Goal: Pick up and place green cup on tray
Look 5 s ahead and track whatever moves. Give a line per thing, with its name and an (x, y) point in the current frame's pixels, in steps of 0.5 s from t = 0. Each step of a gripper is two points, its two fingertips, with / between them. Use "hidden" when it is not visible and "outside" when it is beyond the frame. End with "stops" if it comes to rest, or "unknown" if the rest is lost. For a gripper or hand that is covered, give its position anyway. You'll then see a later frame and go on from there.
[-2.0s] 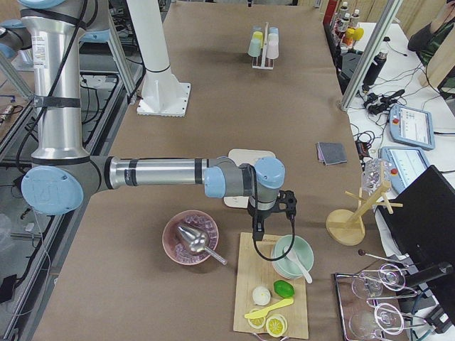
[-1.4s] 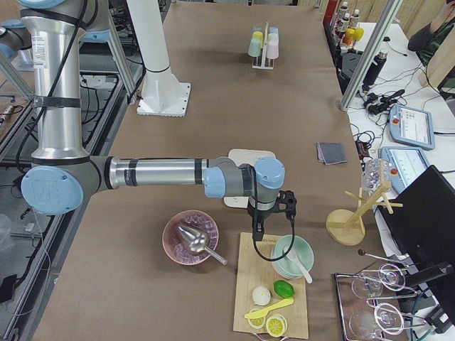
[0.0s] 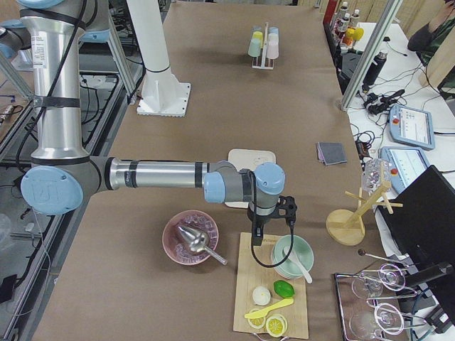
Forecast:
robot's left gripper: outside/(248, 3) outside/(247, 1) outside outside outside/(244, 0) (249, 7)/(240, 15) (241, 21)/(230, 28) (238, 26)/(225, 32) (247, 31)/(234, 34) (251, 32)/(238, 34) (253, 37)/(241, 37)
robot's right gripper: (255, 218)/(255, 241) (255, 218)/(255, 241) (256, 217)/(255, 241) (257, 216)/(257, 240) (268, 204)/(267, 226) (265, 182)/(263, 201) (254, 184)/(252, 204) (250, 193)/(248, 212) (248, 196)/(247, 212) (247, 200)/(246, 214) (247, 204)/(246, 209)

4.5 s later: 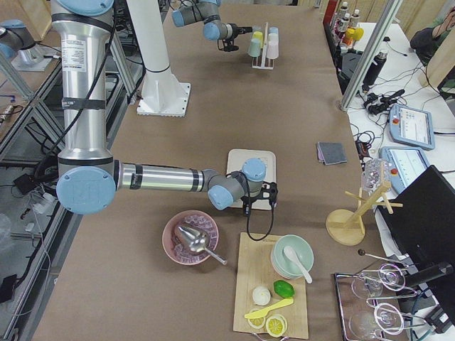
cream rectangular tray: (251, 179) (251, 178) (251, 177) (255, 166) (264, 142) (274, 119) (264, 112) (255, 107) (249, 102) (257, 102) (266, 102)
pale green cup: (255, 48) (255, 48) (255, 48) (255, 48) (255, 48) (255, 48) (255, 48) (255, 47) (257, 46) (256, 42) (256, 38)
robot's left gripper: (251, 32)/(238, 34) (253, 37)/(241, 37) (252, 41)/(241, 41) (252, 49)/(241, 46) (255, 52)/(245, 47) (258, 54)/(248, 48) (261, 51)/(251, 46) (263, 49)/(253, 45) (263, 48)/(255, 45) (263, 48)/(256, 45) (263, 41)/(255, 39)
robot's right gripper: (247, 200)/(246, 214) (247, 204)/(246, 209) (246, 206)/(246, 207) (257, 187)/(257, 188) (268, 157)/(268, 158) (268, 139)/(268, 140) (261, 133)/(261, 133) (250, 127)/(250, 127) (246, 121)/(246, 122) (250, 124)/(250, 124) (264, 121)/(264, 122)

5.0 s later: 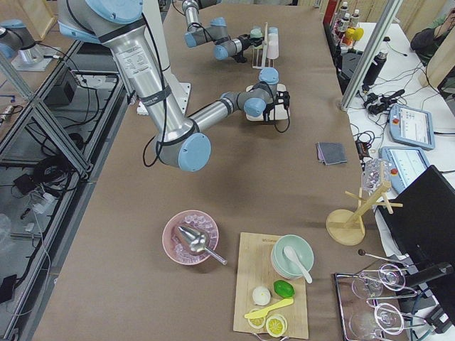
pale green cup: (256, 38) (256, 38) (256, 39) (257, 40) (266, 52) (276, 65) (280, 77) (276, 85) (276, 89) (274, 91) (272, 93)
robot's left gripper: (263, 41)/(255, 38) (260, 33)/(252, 31) (258, 33)/(249, 35) (256, 43)/(249, 52) (266, 60)/(262, 70) (279, 72)/(278, 81) (281, 79)/(283, 86) (277, 87)/(280, 94) (277, 90)/(280, 97) (277, 91)/(280, 99) (274, 94)/(277, 102)
robot's right gripper: (265, 121)/(265, 121) (269, 119)/(269, 120) (266, 119)/(267, 121) (271, 115)/(272, 127) (277, 122)/(279, 137) (274, 135)/(275, 152) (264, 147)/(264, 164) (260, 159)/(260, 178) (256, 187)/(260, 207) (247, 198)/(251, 219) (245, 202)/(249, 223)

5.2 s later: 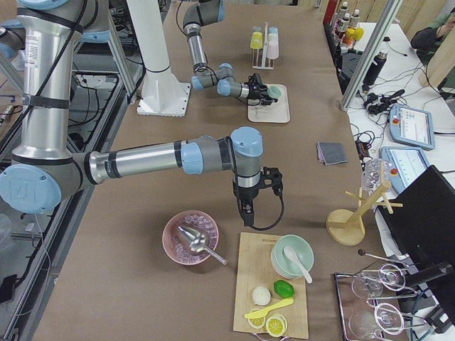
robot's left gripper: (273, 94)/(276, 102) (270, 95)/(273, 104) (268, 95)/(271, 105) (266, 90)/(270, 101) (267, 87)/(270, 97) (275, 77)/(278, 87) (291, 60)/(289, 71) (298, 40)/(295, 48) (286, 15)/(283, 21) (267, 0)/(263, 6) outside/(251, 0)

